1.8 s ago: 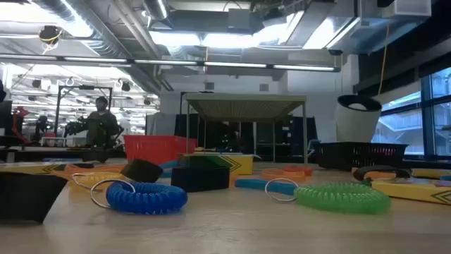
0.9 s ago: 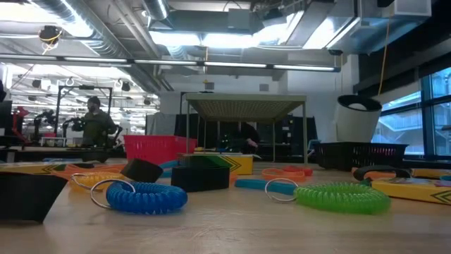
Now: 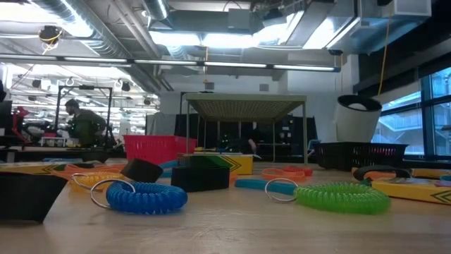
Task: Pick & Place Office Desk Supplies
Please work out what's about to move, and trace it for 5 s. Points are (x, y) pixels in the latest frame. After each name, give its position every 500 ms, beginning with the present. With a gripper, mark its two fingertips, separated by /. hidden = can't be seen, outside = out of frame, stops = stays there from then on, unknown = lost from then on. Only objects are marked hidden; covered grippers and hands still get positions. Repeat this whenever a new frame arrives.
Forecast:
robot's left gripper: outside outside outside outside outside outside (142, 4)/(143, 1) (139, 11)/(141, 5) (131, 21)/(133, 16) (125, 39)/(126, 34) (125, 37)/(126, 31)
robot's right gripper: outside outside outside outside outside outside outside (360, 42)/(358, 47) (361, 92)/(362, 98) (382, 127)/(383, 132) (378, 153)/(384, 158)

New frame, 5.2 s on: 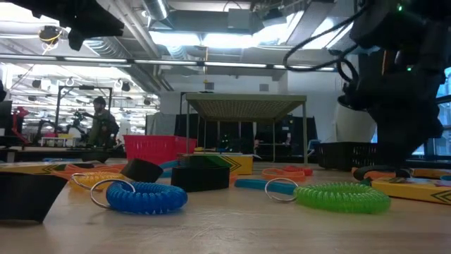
orange rubber band: (381, 174) (381, 174) (381, 174) (378, 165) (361, 131) (351, 76) (356, 97) (345, 121) (352, 140) hidden hidden
robot's left gripper: (125, 37)/(127, 31) (127, 32)/(128, 26) (127, 32)/(128, 26) (127, 32)/(128, 26) (127, 31)/(128, 25) (127, 24)/(128, 18) stops
robot's right gripper: (382, 167)/(389, 171) (380, 178)/(387, 180) (383, 179)/(384, 179) (373, 157)/(373, 157) (348, 114)/(348, 114) (357, 64)/(357, 64) (356, 88)/(356, 88) (345, 113)/(345, 113) (354, 132)/(354, 132) (352, 133)/(353, 133) (349, 133)/(357, 133)

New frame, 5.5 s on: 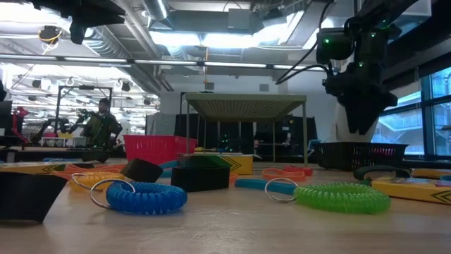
yellow crayon box: (432, 173) (432, 173) (432, 173) (432, 173) (432, 173) (432, 173) (432, 173) (432, 172) (430, 170) (425, 166) (401, 133)
robot's left gripper: (127, 24)/(128, 18) (127, 24)/(128, 18) (127, 24)/(128, 18) (127, 24)/(128, 18) (130, 23)/(131, 17) (135, 18)/(134, 12) (134, 17)/(134, 10) (135, 13)/(135, 6) (136, 12)/(136, 4) stops
robot's right gripper: (352, 133)/(360, 135) (355, 76)/(353, 82) (393, 81)/(388, 84) (430, 117)/(430, 118) outside (447, 167)/(446, 163) (433, 166)/(433, 159) (441, 181)/(442, 175) (440, 180)/(440, 178) (430, 172)/(430, 172) (388, 106)/(388, 106)

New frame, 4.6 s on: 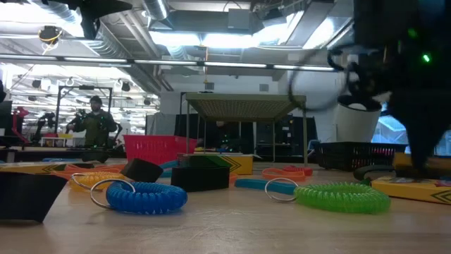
yellow crayon box: (424, 165) (395, 118) (377, 74) hidden hidden hidden hidden hidden hidden (157, 86) (164, 119)
robot's left gripper: (136, 11)/(136, 4) (138, 9)/(137, 2) (174, 0)/outside outside outside outside outside outside (177, 40)/(178, 39) (152, 95)/(153, 94) (168, 120)/(169, 119)
robot's right gripper: (419, 162)/(419, 162) (381, 88)/(381, 88) outside outside outside outside outside outside outside outside outside

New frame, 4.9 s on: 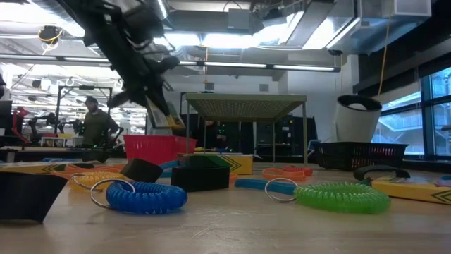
yellow crayon box: (165, 116) (161, 134) (162, 139) hidden hidden hidden hidden hidden hidden hidden hidden
black band loop: (381, 173) (381, 173) (381, 173) (381, 173) (381, 173) (381, 173) (381, 173) (381, 173) (379, 176) (374, 175) (369, 155)
robot's left gripper: (165, 116)/(166, 115) (166, 137)/(167, 136) (163, 139)/(172, 134) (168, 105)/(177, 93) (189, 1)/outside outside (200, 3)/outside (201, 10)/outside stops
robot's right gripper: outside outside outside outside outside (402, 63)/(396, 71) (415, 121)/(402, 129) (407, 146)/(392, 151) (402, 178)/(386, 177) (382, 182)/(378, 181) (389, 164)/(389, 164)

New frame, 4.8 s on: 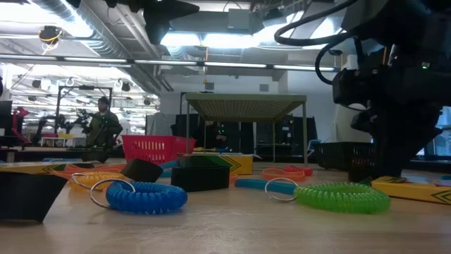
black band loop: (372, 174) (365, 125) (359, 92) (355, 105) (351, 134) (351, 143) hidden hidden hidden hidden hidden
robot's left gripper: (200, 12)/outside outside (175, 6)/outside (172, 12)/outside (171, 15)/outside (171, 15)/outside (171, 15)/outside (168, 11)/outside (147, 28)/(138, 7) (132, 71)/(119, 53) (109, 109)/(86, 94)
robot's right gripper: (386, 182)/(385, 182) (375, 115)/(375, 115) (358, 90)/(358, 91) (355, 107)/(356, 107) (352, 138)/(352, 138) (354, 145)/(355, 145) (352, 144)/(359, 146) (347, 139)/(360, 142) (338, 81)/(345, 92) outside/(326, 4) outside

